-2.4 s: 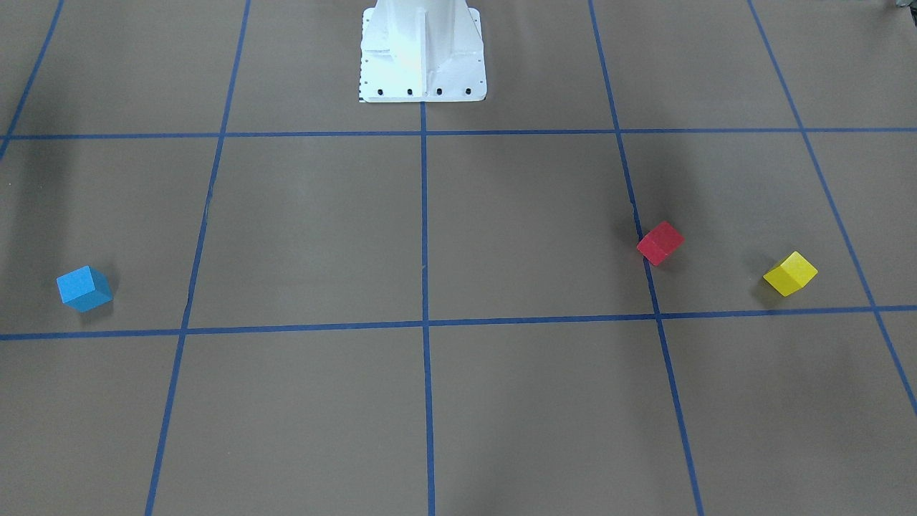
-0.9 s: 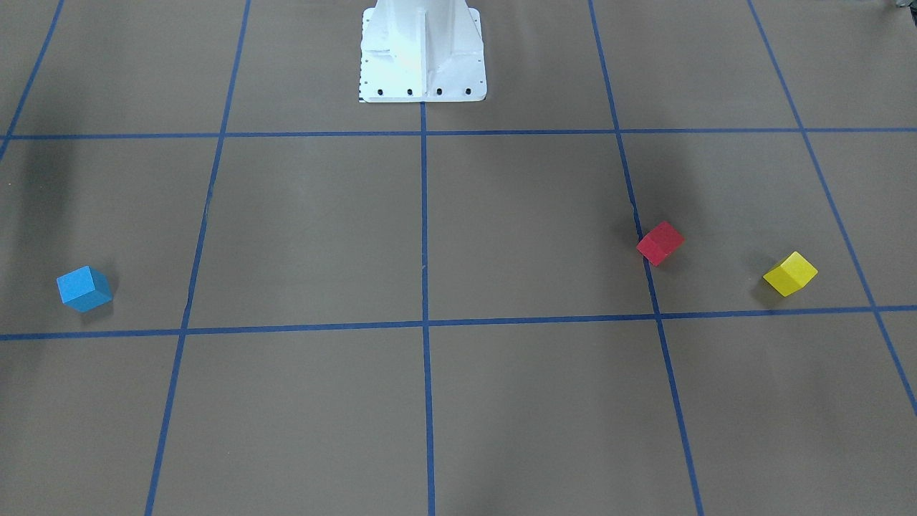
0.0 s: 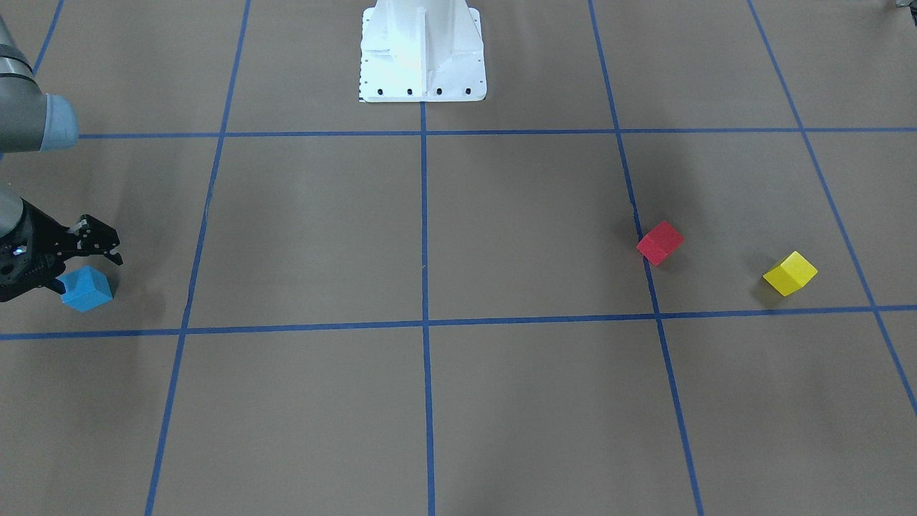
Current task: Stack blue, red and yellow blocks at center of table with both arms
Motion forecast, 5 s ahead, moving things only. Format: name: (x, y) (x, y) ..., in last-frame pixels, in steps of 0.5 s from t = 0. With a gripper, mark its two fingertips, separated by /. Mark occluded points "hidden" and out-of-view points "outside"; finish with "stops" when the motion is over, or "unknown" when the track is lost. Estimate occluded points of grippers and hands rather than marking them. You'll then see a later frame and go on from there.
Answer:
blue block: (85, 288) (85, 288) (85, 288) (85, 288) (85, 288) (138, 281) (193, 274) (263, 269) (369, 266) (429, 262) (425, 259)
robot's right gripper: (119, 263)/(66, 289) (109, 272)/(56, 301) (97, 279)/(42, 310) (99, 282)/(45, 310) (106, 279)/(54, 306) (101, 285)/(70, 301) (126, 278)/(92, 294) (311, 259)/(276, 268) (440, 267)/(408, 269) (445, 262)/(416, 263) (436, 262)/(407, 263)

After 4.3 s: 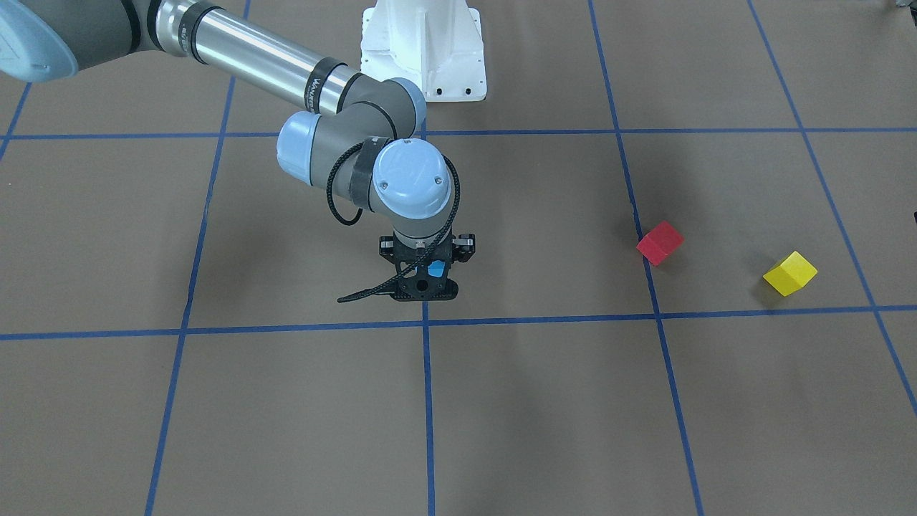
red block: (661, 242) (661, 242) (661, 242) (661, 242) (661, 242) (661, 242) (661, 242) (661, 243) (661, 244) (662, 245) (618, 244)
robot's left gripper: outside outside outside outside outside/(871, 233) (864, 240)/(818, 245) (743, 227)/(701, 239) (686, 225)/(646, 239) (676, 230)/(636, 244) (671, 236)/(641, 247) (663, 232)/(637, 240)
robot's right gripper: (447, 265)/(417, 266) (438, 262)/(409, 263) (438, 260)/(408, 261) (452, 255)/(400, 258) (392, 263)/(336, 269) (309, 279)/(251, 288) (256, 285)/(196, 298) (236, 289)/(176, 302) stops

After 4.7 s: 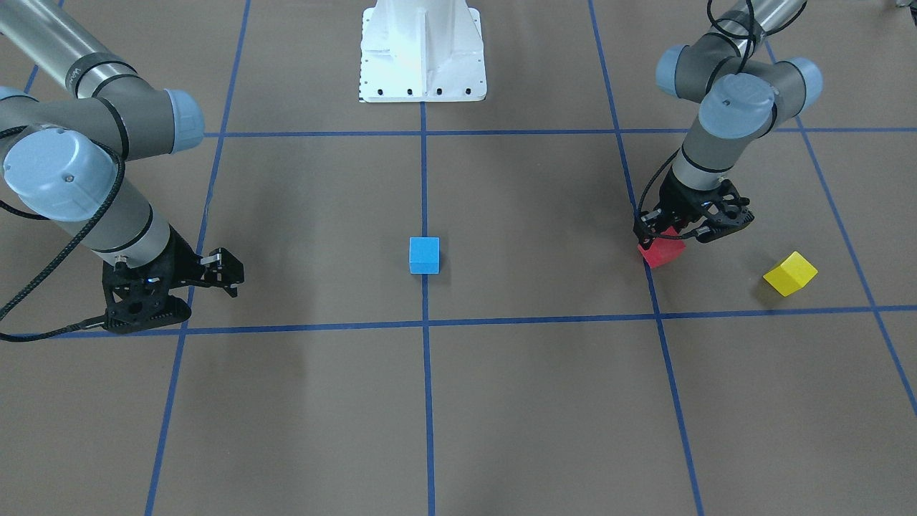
red block: (662, 245) (589, 243) (517, 241) (463, 240) (450, 244) (436, 247) stops
robot's left gripper: (668, 238)/(644, 247) (640, 227)/(612, 234) (528, 219)/(496, 222) (474, 237)/(442, 236) (456, 241)/(425, 241) (446, 242)/(416, 242) (445, 240)/(415, 240) (445, 240)/(414, 239) (445, 240)/(414, 239) (454, 234)/(402, 235) (500, 242)/(445, 244)
robot's right gripper: (233, 293)/(173, 305) (230, 293)/(170, 305) (169, 301)/(106, 313) (126, 302)/(62, 312) stops

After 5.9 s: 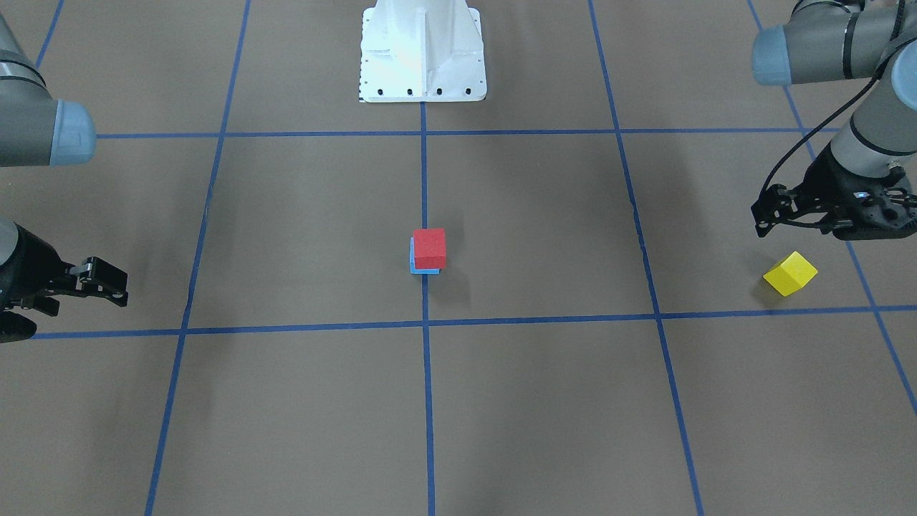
yellow block: (789, 274) (789, 274) (789, 274) (789, 274) (789, 274) (789, 274) (789, 274) (787, 273) (681, 246) (576, 220) (492, 205)
robot's left gripper: (816, 231)/(757, 232) (839, 241)/(794, 264) (837, 258)/(802, 285) (823, 261)/(791, 287) (811, 260)/(778, 285) (804, 258)/(770, 283) (805, 260)/(773, 283) (793, 268)/(773, 281) (779, 256)/(753, 265) (621, 220)/(589, 227) (489, 202)/(458, 207)

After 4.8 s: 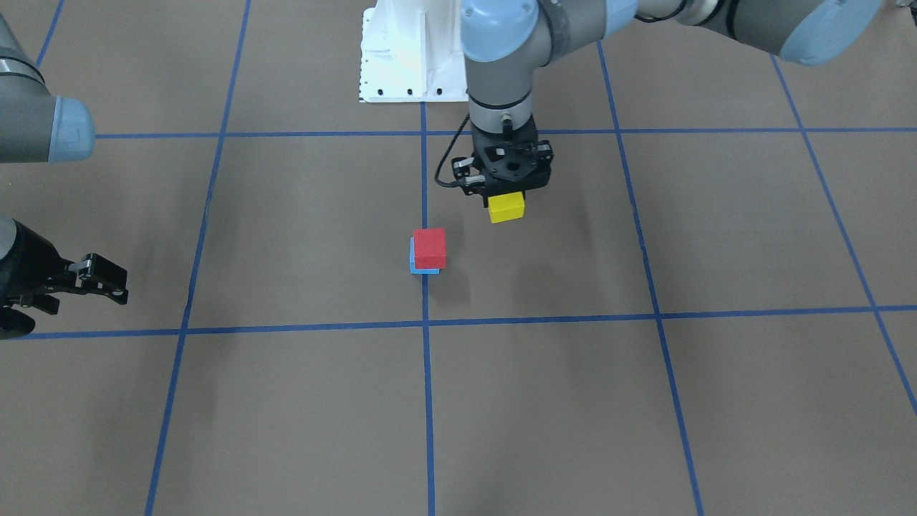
yellow block: (506, 202) (465, 210) (428, 217) (427, 220) stops
robot's left gripper: (523, 199)/(492, 205) (451, 212)/(421, 216) (445, 215)/(415, 218) (446, 220)/(414, 222) (442, 222)/(411, 223) (440, 223)/(408, 225) (440, 224)/(409, 226) (442, 225)/(411, 227) (454, 222)/(404, 225) (463, 216)/(407, 219) (588, 204)/(525, 201)
robot's right gripper: (124, 299)/(60, 308) (124, 299)/(60, 308) (123, 299)/(59, 308) (123, 299)/(59, 308) (123, 299)/(58, 309) (122, 300)/(58, 309) (122, 300)/(57, 309) (121, 300)/(56, 309) (117, 301)/(52, 310) (109, 303)/(43, 313) (96, 311)/(26, 324)

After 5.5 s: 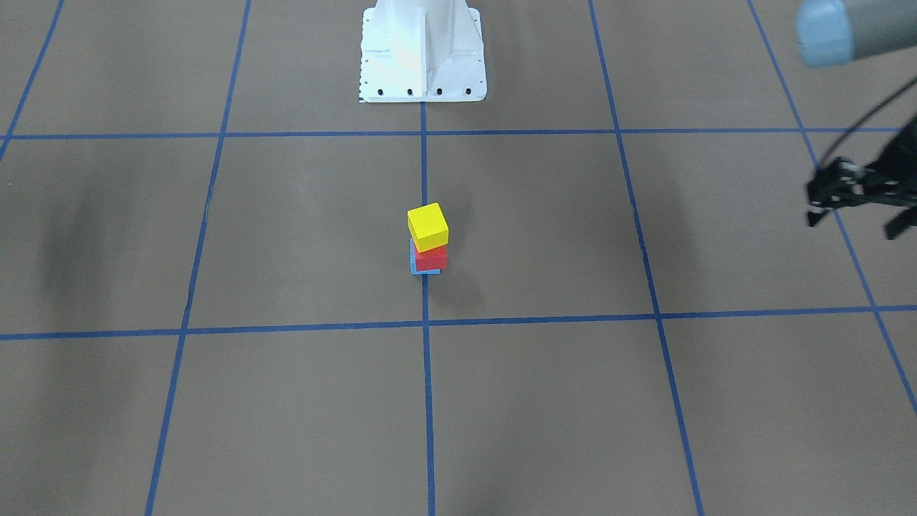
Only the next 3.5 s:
robot's left gripper: (883, 234)/(811, 222) outside outside outside outside stops

